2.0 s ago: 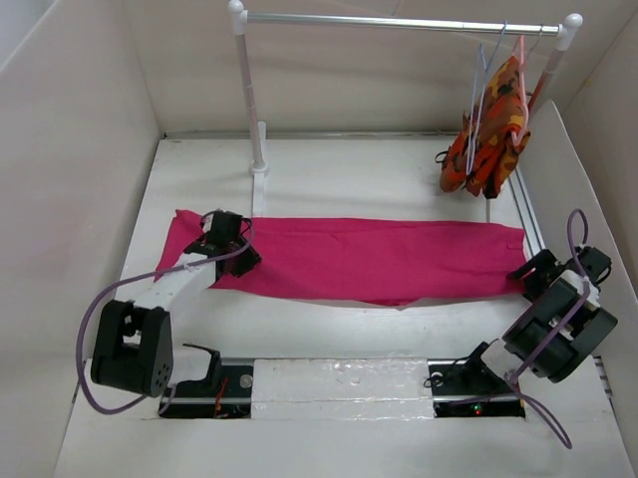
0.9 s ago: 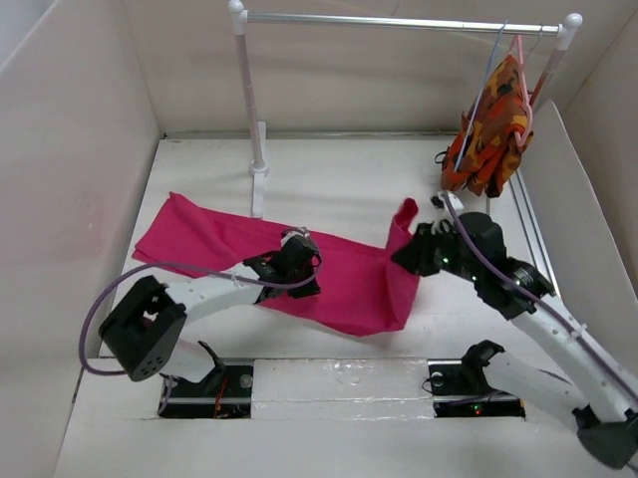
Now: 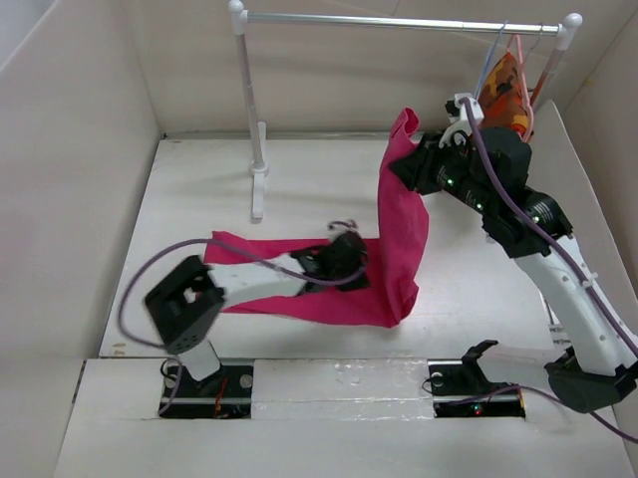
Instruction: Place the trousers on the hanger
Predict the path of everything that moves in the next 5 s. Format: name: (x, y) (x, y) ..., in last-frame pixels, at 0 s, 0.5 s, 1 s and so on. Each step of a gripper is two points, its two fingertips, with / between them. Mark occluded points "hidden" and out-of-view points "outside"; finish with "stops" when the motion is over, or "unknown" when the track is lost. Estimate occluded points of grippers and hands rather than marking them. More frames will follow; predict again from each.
pink trousers: (339, 259) (307, 263) (283, 284) stops
light blue wire hanger: (480, 98) (480, 100) (480, 100) (480, 100) (480, 100) (479, 99) (474, 97) (474, 94) (476, 87) (443, 131) (407, 177)
robot's left gripper: (374, 287)/(377, 287) (208, 217)/(213, 211) (194, 198)/(206, 188) (241, 269)/(252, 262) (256, 208)/(259, 207) (305, 160)/(310, 160) (309, 211)/(320, 210) (310, 208)/(322, 208) (320, 180)/(338, 178) (398, 147)/(422, 147) (407, 167)/(426, 166)
robot's right gripper: (392, 162)/(396, 161) (266, 196)/(269, 194) (266, 288)/(276, 277) (359, 318)/(359, 318) (415, 144)/(415, 144) (487, 113)/(506, 109) (484, 137)/(484, 137) (489, 130)/(489, 130) (491, 123)/(491, 123) (457, 178)/(457, 178) (425, 213)/(425, 213)

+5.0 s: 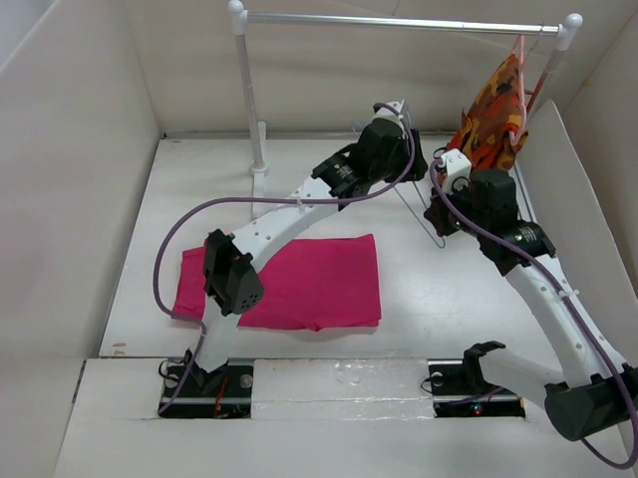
pink trousers: (285, 284) (285, 284) (285, 284) (285, 284) (285, 284) (294, 282) (338, 275) (342, 275) (347, 275) (343, 261) (340, 243)
light blue wire hanger: (407, 174) (411, 209) (378, 272) (388, 290) (377, 296) (375, 287) (367, 290) (353, 286) (340, 282) (347, 251) (346, 230)
robot's left gripper: (407, 166)/(427, 166) (408, 194)/(411, 193) (388, 255)/(391, 254) (378, 280)/(381, 279) (366, 286)/(368, 286) (366, 278)/(368, 277) (353, 283)/(356, 282) (330, 280)/(333, 279) (339, 263)/(342, 262) (357, 205)/(360, 204) (354, 205)/(357, 205)
robot's right gripper: (426, 212)/(426, 212) (420, 235)/(439, 226) (410, 271)/(410, 271) (393, 280)/(395, 279) (370, 288)/(382, 283) (377, 289)/(377, 289) (426, 264)/(426, 264) (437, 266)/(437, 266) (426, 268)/(440, 266) (381, 257)/(393, 236) (338, 253)/(340, 251)

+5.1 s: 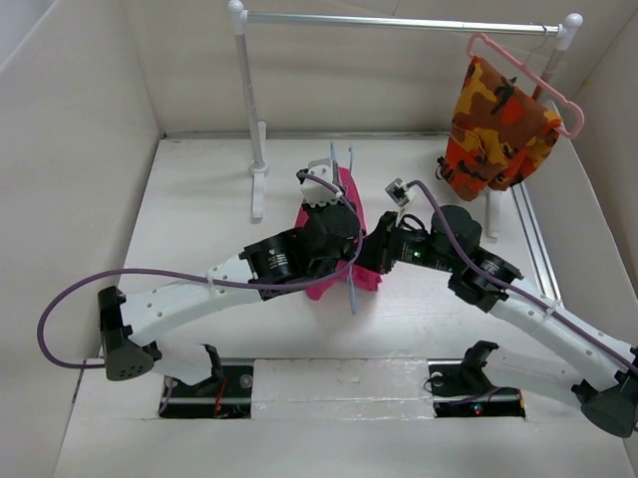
pink trousers: (339, 239) (349, 232) (363, 227) (367, 242) (369, 253) (369, 253) (369, 253) (369, 252) (377, 223) (402, 162) (443, 147)
light blue wire hanger: (346, 224) (353, 201) (365, 182) (367, 199) (367, 211) (364, 213) (363, 213) (359, 205) (376, 166) (423, 99) (473, 81)
robot's left gripper: (352, 204)/(355, 203) (344, 194)/(370, 190) (300, 181)/(331, 171) (286, 221)/(309, 213) (316, 234)/(342, 227) (317, 246)/(341, 239) (317, 246)/(341, 239) (319, 249)/(342, 243) (315, 238)/(339, 232) stops
robot's right gripper: (340, 252)/(340, 252) (352, 234)/(352, 234) (396, 159)/(396, 159) (421, 131)/(421, 131) (384, 197)/(398, 189) (383, 214)/(395, 207) (372, 212)/(383, 201) (367, 210)/(367, 210) (380, 165)/(380, 165) (443, 81)/(443, 81) (479, 76)/(479, 76)

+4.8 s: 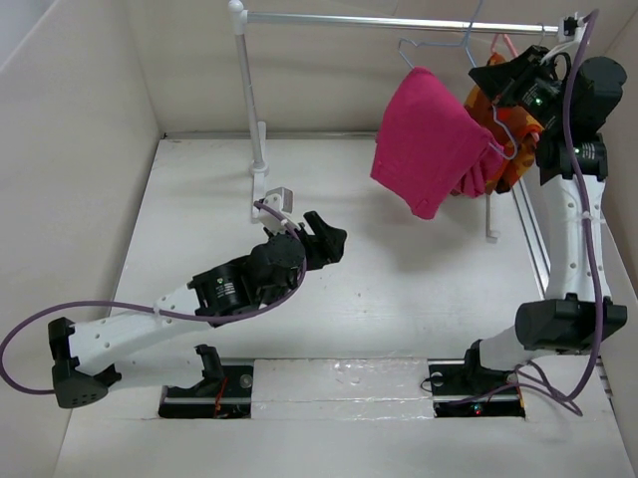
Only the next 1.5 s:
pink trousers: (434, 144) (456, 150) (452, 151) (439, 138)
light blue wire hanger: (462, 80) (488, 84) (483, 97) (457, 100)
robot's left gripper: (319, 236)/(344, 231) (316, 235)/(341, 231) (333, 249)/(364, 245) (300, 215)/(329, 204)
robot's right gripper: (476, 67)/(476, 67) (501, 76)/(501, 76) (491, 90)/(492, 91) (518, 72)/(549, 76)

